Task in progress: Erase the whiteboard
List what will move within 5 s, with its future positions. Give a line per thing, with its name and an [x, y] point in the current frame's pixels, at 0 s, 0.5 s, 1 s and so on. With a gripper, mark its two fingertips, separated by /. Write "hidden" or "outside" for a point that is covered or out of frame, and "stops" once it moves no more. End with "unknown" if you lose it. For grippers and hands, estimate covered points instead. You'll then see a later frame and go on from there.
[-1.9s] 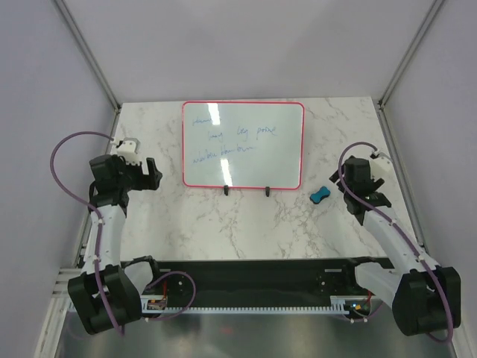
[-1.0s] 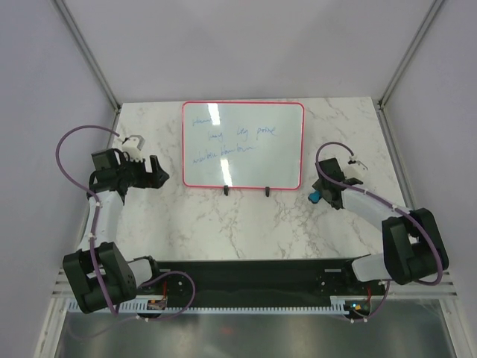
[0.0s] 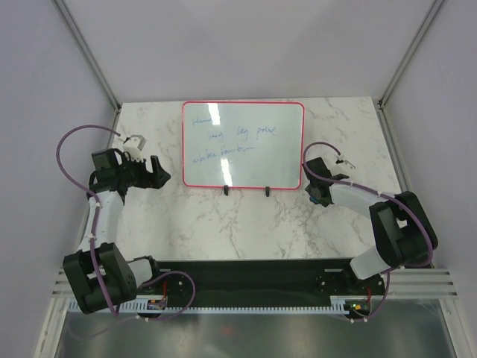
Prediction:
blue bone-shaped eraser: [318, 195] hidden [314, 151] [262, 131] hidden hidden hidden hidden hidden hidden hidden
robot's left gripper: [150, 172]/[169, 175] [162, 151]/[172, 155] [168, 136]/[175, 142] [181, 137]/[184, 142] [188, 139]/[189, 142] [188, 141]/[189, 142] stops
robot's right gripper: [315, 191]/[323, 198] [321, 188]/[326, 191] [312, 153]/[318, 154] [264, 134]/[269, 132] [223, 123]/[229, 120] [204, 128]/[209, 125] [195, 129]/[200, 125] [219, 118]/[224, 115] [193, 131]/[198, 128] [274, 130]/[280, 129] [209, 147]/[215, 145]

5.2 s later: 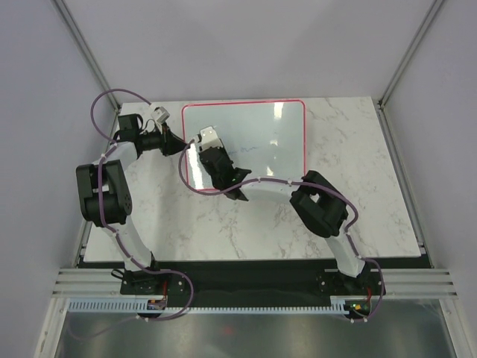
robot's left gripper: [189, 144]/[190, 146] [188, 144]/[189, 145] [188, 143]/[189, 145] [187, 142]/[189, 144] [187, 142]/[188, 144] [187, 142]/[187, 144] [187, 143]/[187, 144] [187, 142]/[187, 142] [187, 142]/[187, 142] [177, 123]/[185, 132] [189, 122]/[192, 127]
robot's right gripper: [216, 150]/[222, 148] [273, 131]/[279, 131] [239, 160]/[244, 157] [283, 143]/[289, 143] [222, 167]/[226, 163] [222, 124]/[227, 121] [204, 143]/[208, 139] [241, 132]/[246, 130] [223, 159]/[228, 156] [228, 162]/[233, 159] [232, 161]/[237, 158]

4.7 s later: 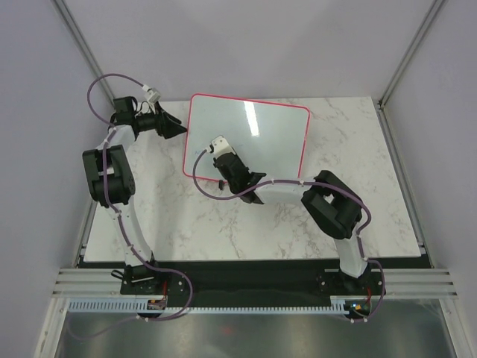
robot's left gripper: [182, 122]/[187, 129] [194, 128]/[195, 130] [192, 141]/[192, 141] [192, 142]/[192, 142] [195, 143]/[195, 143] stops
robot's right gripper: [230, 162]/[235, 159] [232, 159]/[237, 156] [223, 151]/[228, 148] [192, 166]/[196, 162] [237, 155]/[243, 152] [215, 152]/[220, 149] [207, 178]/[211, 174] [239, 169]/[244, 167] [198, 123]/[203, 120] [210, 124]/[215, 122] [291, 123]/[297, 123]

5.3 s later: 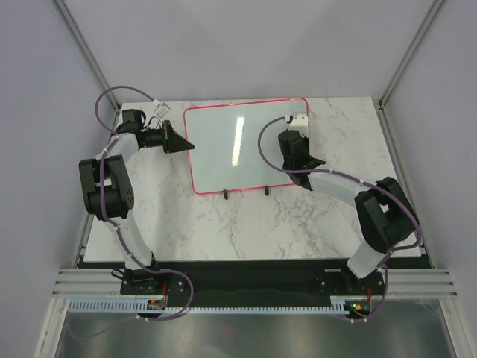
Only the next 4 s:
robot's left gripper: [194, 146]/[194, 146] [194, 147]/[194, 147] [193, 147]/[193, 147] [190, 147]/[190, 147] [189, 147]/[190, 148] [187, 143]/[189, 148] [182, 137]/[190, 151] [166, 138]/[181, 151] [131, 183]/[154, 184]
robot's right gripper: [298, 143]/[304, 143] [309, 159]/[315, 160] [336, 177]/[342, 180] [332, 174]/[337, 176] [327, 172]/[336, 175] [327, 169]/[340, 173] [328, 165]/[341, 170] [336, 150]/[350, 155] [333, 158]/[346, 163]

